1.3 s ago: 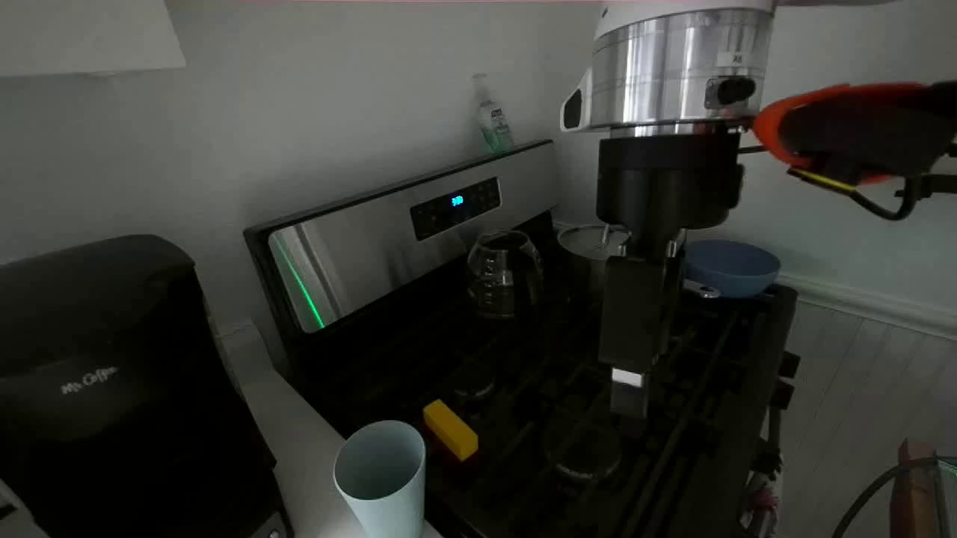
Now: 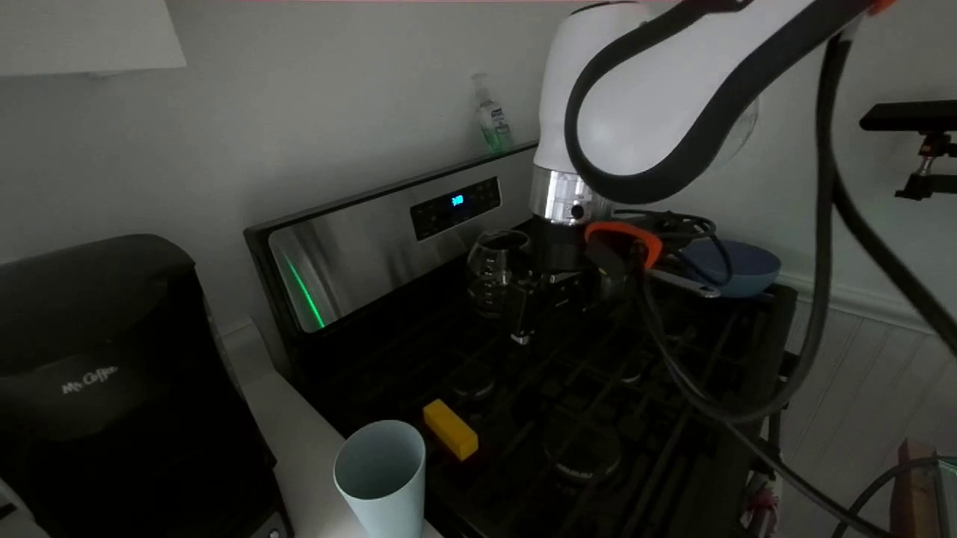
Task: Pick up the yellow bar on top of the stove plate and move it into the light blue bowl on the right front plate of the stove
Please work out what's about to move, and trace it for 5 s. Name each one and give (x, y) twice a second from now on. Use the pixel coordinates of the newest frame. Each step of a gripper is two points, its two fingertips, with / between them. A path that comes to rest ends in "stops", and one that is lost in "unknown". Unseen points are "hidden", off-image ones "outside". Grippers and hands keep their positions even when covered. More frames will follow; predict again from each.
yellow bar: (450, 429) (450, 429) (450, 429) (452, 428) (456, 424) (462, 398) (508, 287) (576, 235) (644, 182) (688, 205) (731, 228)
gripper: (571, 330)/(527, 356) (498, 365)/(454, 392) (462, 384)/(416, 415) (464, 415)/(422, 447) (463, 424)/(446, 438) (461, 399)/(446, 413) (509, 285)/(493, 294) (541, 246)/(525, 251) (648, 181)/(632, 183) (747, 205)/(728, 205) (786, 242)/(766, 238)

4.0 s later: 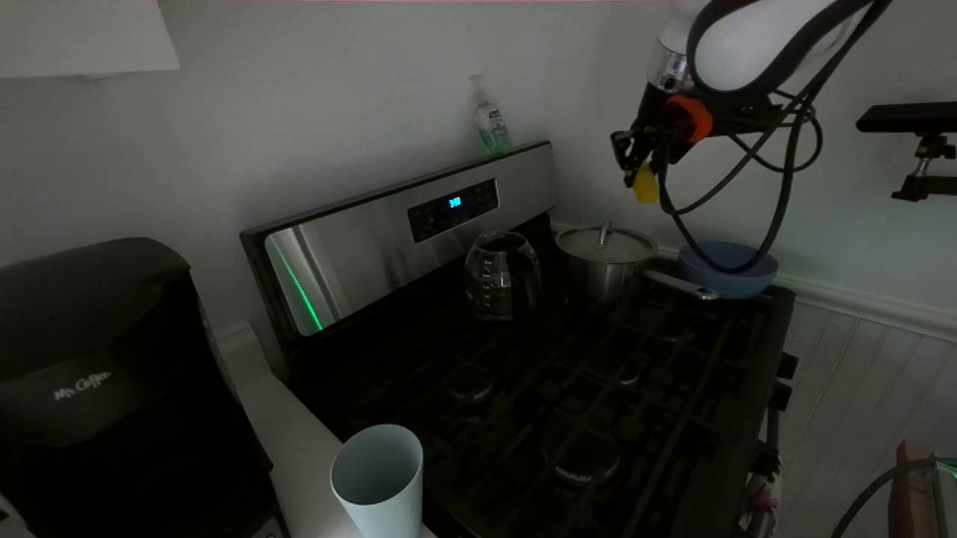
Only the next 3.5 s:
yellow bar: (644, 182) (688, 205) (731, 228) (755, 243) (740, 243) (725, 242) (719, 250) (718, 273)
gripper: (648, 181)/(632, 183) (747, 205)/(728, 205) (786, 242)/(766, 238) (768, 245)/(751, 239) (752, 254)/(735, 249) (734, 245)/(718, 242) (738, 256)/(712, 253) (754, 236)/(703, 238)

